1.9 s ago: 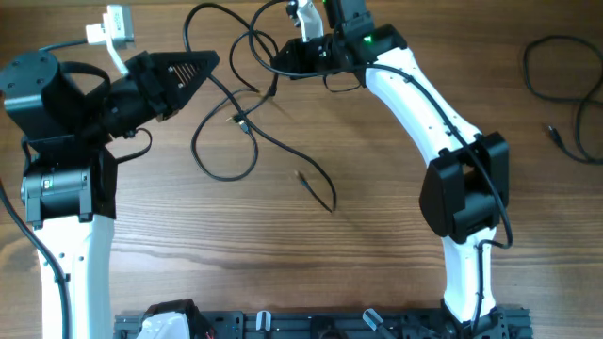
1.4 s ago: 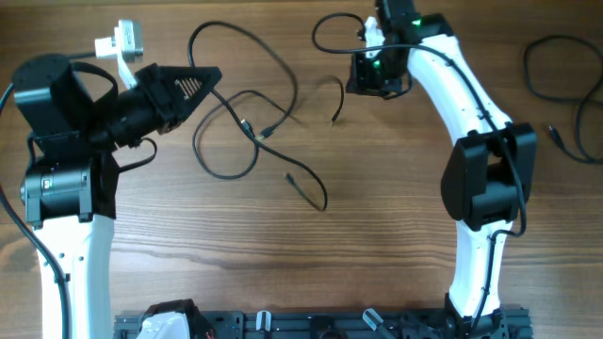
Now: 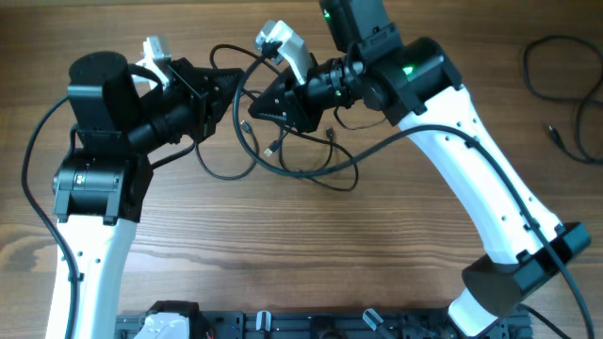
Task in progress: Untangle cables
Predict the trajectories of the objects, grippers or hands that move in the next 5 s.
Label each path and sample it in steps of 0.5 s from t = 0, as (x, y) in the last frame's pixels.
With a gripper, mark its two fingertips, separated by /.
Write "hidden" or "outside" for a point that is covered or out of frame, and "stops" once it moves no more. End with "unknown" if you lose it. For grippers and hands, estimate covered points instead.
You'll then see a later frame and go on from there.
black cable with silver plug: (292, 127) (345, 137) (538, 116) (576, 178) (582, 195) stops
black USB cable: (261, 141) (261, 141) (261, 141) (261, 141) (261, 141) (261, 141) (261, 141) (261, 141) (260, 145) (299, 89) (478, 91)
robot's left gripper: (242, 74)/(242, 74) (222, 104)/(238, 62) (242, 112)/(273, 82) (256, 117)/(293, 92) (256, 117)/(293, 92) (210, 120)/(256, 101) (145, 154)/(184, 119) (131, 167)/(168, 129) (131, 168)/(168, 131) (131, 168)/(168, 131) (140, 158)/(176, 120)
robot's right gripper: (252, 111)/(252, 109) (316, 46)/(316, 46) outside outside outside (487, 26)/(525, 45) (303, 52)/(338, 39) (246, 102)/(270, 80) (243, 109)/(254, 99) (305, 43)/(306, 43) (556, 7)/(556, 7)

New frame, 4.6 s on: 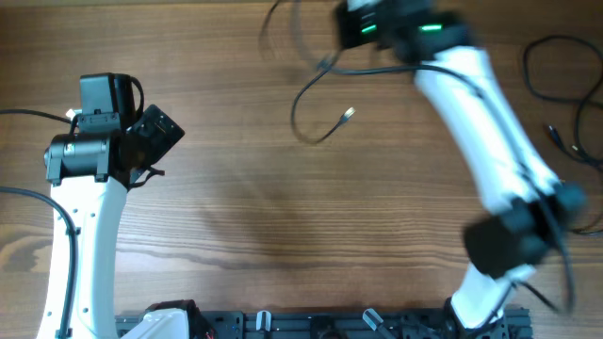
black USB cable: (309, 75) (509, 96) (539, 130) (558, 151) stops
robot's left gripper: (131, 168)/(168, 131) (145, 156)/(180, 119) (178, 146)/(217, 115) (202, 123)/(247, 105) (209, 121)/(255, 110) stops
robot's right gripper: (343, 11)/(343, 11) (595, 21)/(595, 22) outside (566, 26)/(597, 55) (408, 60)/(457, 61) (416, 80)/(471, 87) (429, 62)/(488, 67) (445, 78)/(508, 72) (453, 157)/(513, 151) (434, 171)/(488, 165) (424, 176)/(471, 170)

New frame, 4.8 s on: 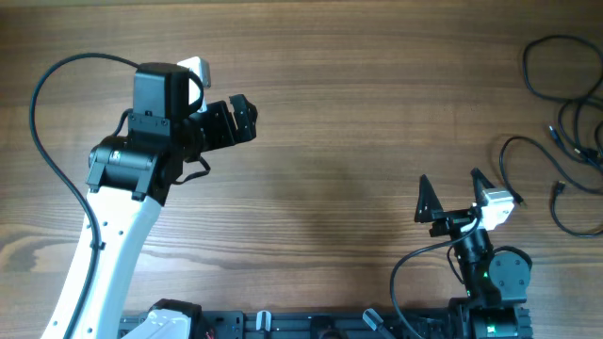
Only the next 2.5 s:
robot's left gripper: (209, 122)/(255, 111) (209, 122)/(255, 111) (178, 116)/(224, 110) (159, 164)/(204, 163) (170, 181)/(212, 179) (170, 181)/(212, 178)

